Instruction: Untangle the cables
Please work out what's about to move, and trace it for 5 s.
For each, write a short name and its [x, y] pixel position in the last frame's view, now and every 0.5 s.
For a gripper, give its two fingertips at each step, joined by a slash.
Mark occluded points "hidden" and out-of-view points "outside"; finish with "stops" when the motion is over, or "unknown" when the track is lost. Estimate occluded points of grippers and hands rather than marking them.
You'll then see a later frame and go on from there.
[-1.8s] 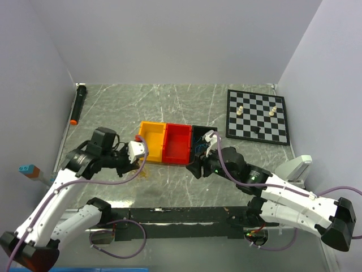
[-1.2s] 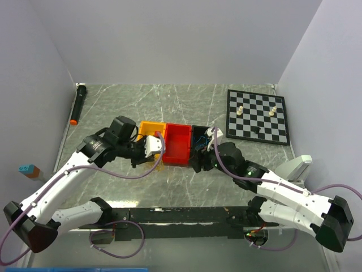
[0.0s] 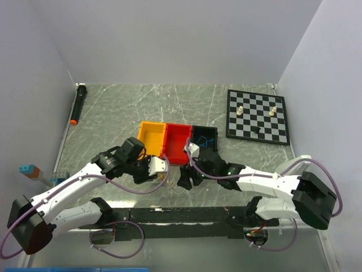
white cable: [175, 185] [175, 185] [175, 185] [176, 186] [166, 183] [165, 183] [165, 183] [165, 183] [165, 183] [168, 183] [176, 184]
thin yellow cable: [163, 178] [164, 179] [163, 180] [159, 181] [153, 182] stops
thin yellow cable: [165, 180] [164, 180] [164, 181] [159, 181] [154, 182] stops
robot's left gripper: [153, 172]/[153, 180] [158, 171]/[158, 178] [158, 178]/[158, 178] [152, 178]/[152, 178] [145, 180]/[145, 180] [146, 177]/[146, 177] [146, 178]/[146, 178] [146, 178]/[146, 179] [145, 178]/[146, 180] [146, 179]/[146, 183] [145, 181]/[145, 181]
robot's right gripper: [177, 184]/[185, 176] [181, 183]/[189, 178] [181, 185]/[185, 182] [186, 183]/[186, 183] [208, 172]/[208, 172] [212, 163]/[213, 163] [178, 182]/[187, 177] [170, 181]/[177, 176] [171, 183]/[176, 180] [177, 182]/[177, 182] [190, 184]/[190, 184]

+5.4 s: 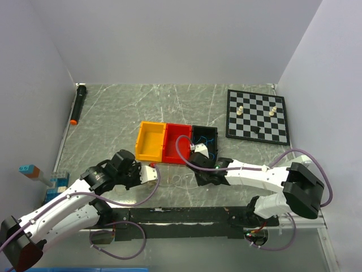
white cable: [180, 181] [188, 171] [198, 161] [204, 159] [205, 155] [193, 164] [181, 178] [182, 180] [182, 180] [183, 179] [189, 178]
thin yellow cable: [152, 181] [155, 176] [159, 174] [157, 176] [160, 168] [162, 167] [158, 169] [159, 166] [160, 165] [169, 161] [187, 158]
thin yellow cable: [152, 181] [155, 177] [159, 175] [157, 177] [160, 169] [163, 168] [159, 169] [160, 167] [160, 165] [169, 163] [188, 163]
robot's left gripper: [142, 179]/[142, 179] [138, 176]/[138, 176] [129, 180]/[129, 180] [123, 178]/[123, 178] [122, 176]/[122, 176] [136, 160]/[136, 160] [145, 157]/[145, 157] [150, 153]/[150, 153] [153, 150]/[153, 150] [149, 142]/[149, 142] [137, 135]/[137, 135]
robot's right gripper: [201, 179]/[201, 179] [220, 169]/[220, 169] [241, 146]/[241, 146] [257, 142]/[257, 142] [265, 134]/[265, 134] [223, 156]/[223, 156] [193, 168]/[202, 163] [167, 168]/[176, 161] [151, 159]/[155, 154] [175, 163]/[175, 163] [220, 158]/[220, 158]

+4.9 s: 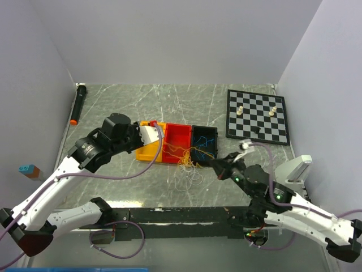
white cable: [188, 177] [193, 179] [198, 180] [199, 181] [196, 182] [196, 182] [197, 182] [198, 182] [195, 182] [189, 183] [185, 185]
thin yellow cable: [186, 157] [194, 163] [202, 170] [204, 174] [199, 177] [198, 177] [197, 177] [196, 175] [194, 173] [192, 171] [184, 164]
thin yellow cable: [186, 161] [196, 168] [206, 176] [209, 181] [205, 182] [205, 182] [206, 182] [207, 180] [203, 178] [196, 174] [188, 175]
robot's left gripper: [142, 135]/[142, 135] [126, 134]/[126, 134] [133, 121]/[133, 121] [146, 124]/[146, 124] [150, 131]/[150, 131] [145, 134]/[145, 134] [141, 134]/[150, 140] [150, 121]/[157, 139] [165, 145]/[165, 163] [168, 152]/[168, 158] [171, 144]/[171, 144]
robot's right gripper: [208, 160]/[208, 160] [238, 150]/[238, 150] [211, 158]/[211, 158] [195, 166]/[195, 166] [192, 168]/[192, 168] [191, 169]/[191, 169] [190, 169]/[190, 169] [186, 166]/[186, 166] [176, 159]/[176, 159] [170, 157]/[170, 157] [166, 161]/[172, 157]

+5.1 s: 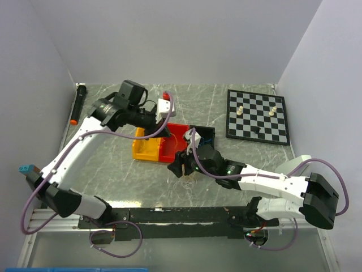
white cable: [184, 186] [177, 186] [175, 185] [171, 182] [186, 191] [191, 191] [188, 188] stops
thin yellow cable: [182, 162] [169, 160] [165, 159] [171, 151] [165, 141] [144, 119] [162, 125] [158, 132] [164, 145] [155, 149] [155, 162]
thin yellow cable: [186, 175] [170, 169] [169, 167] [178, 163] [184, 166] [194, 181] stops
robot's left gripper: [171, 137]/[171, 137] [165, 142]/[165, 142] [159, 140]/[159, 140] [151, 115]/[151, 115] [115, 64]/[115, 64] [95, 38]/[95, 38] [127, 75]/[127, 75] [139, 88]/[139, 88] [148, 117]/[148, 117] [152, 136]/[152, 136] [150, 148]/[150, 148]
robot's right gripper: [168, 166]/[177, 160] [176, 173]/[187, 167] [168, 173]/[173, 171] [188, 182]/[188, 182] [201, 188]/[201, 188] [205, 191]/[205, 191] [202, 187]/[202, 187] [202, 188]/[202, 188] [202, 185]/[202, 185] [203, 187]/[203, 187] [204, 187]/[204, 187]

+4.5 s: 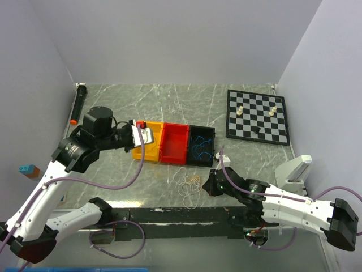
thin yellow cable: [155, 150] [155, 162] [147, 152] [144, 141] [142, 137] [135, 133] [128, 130] stops
thin yellow cable: [194, 182] [194, 182] [194, 182] [194, 182] [194, 182] [192, 181] [190, 181] [189, 180] [188, 180] [187, 180] [183, 175]
robot's left gripper: [152, 136]/[152, 136] [150, 148]/[150, 148] [146, 126]/[146, 126] [138, 104]/[138, 104] [143, 115]/[147, 119] [153, 114]/[163, 132] [181, 165]/[178, 184] [186, 176]/[185, 184] [186, 177]/[185, 182] [183, 180]/[183, 180] [184, 170]/[184, 170]
robot's right gripper: [203, 187]/[203, 187] [204, 187]/[204, 187] [204, 187]/[204, 187] [203, 187]/[203, 187] [203, 186]/[203, 186] [200, 184]/[200, 184] [196, 184]/[196, 184] [193, 184]/[193, 184] [193, 184]/[193, 184] [193, 184]/[193, 184] [190, 188]/[200, 182]

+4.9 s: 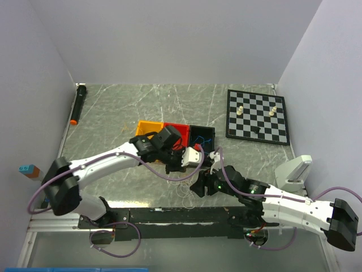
white cable: [184, 188] [183, 187] [182, 184] [183, 179] [190, 182] [190, 186] [187, 185] [185, 184] [182, 184] stops
thin yellow cable: [183, 176] [179, 171] [174, 160] [165, 143] [146, 120] [144, 129] [146, 140] [147, 144] [147, 144] hidden hidden
robot's left gripper: [185, 172]/[185, 172] [177, 168]/[177, 168] [172, 157]/[172, 157] [151, 112]/[151, 112] [127, 72]/[127, 72] [142, 96]/[142, 96] [152, 123]/[152, 124] [150, 126]/[160, 138] [173, 145]/[170, 168] [175, 165]/[172, 176] [174, 168]/[174, 168]
robot's right gripper: [190, 187]/[200, 182] [186, 190]/[196, 184] [180, 183]/[180, 183] [193, 189]/[193, 189] [199, 193]/[199, 193] [196, 189]/[196, 189] [191, 187]/[191, 187] [189, 184]/[189, 184] [183, 182]/[183, 182] [179, 179]/[179, 179] [178, 178]/[178, 178]

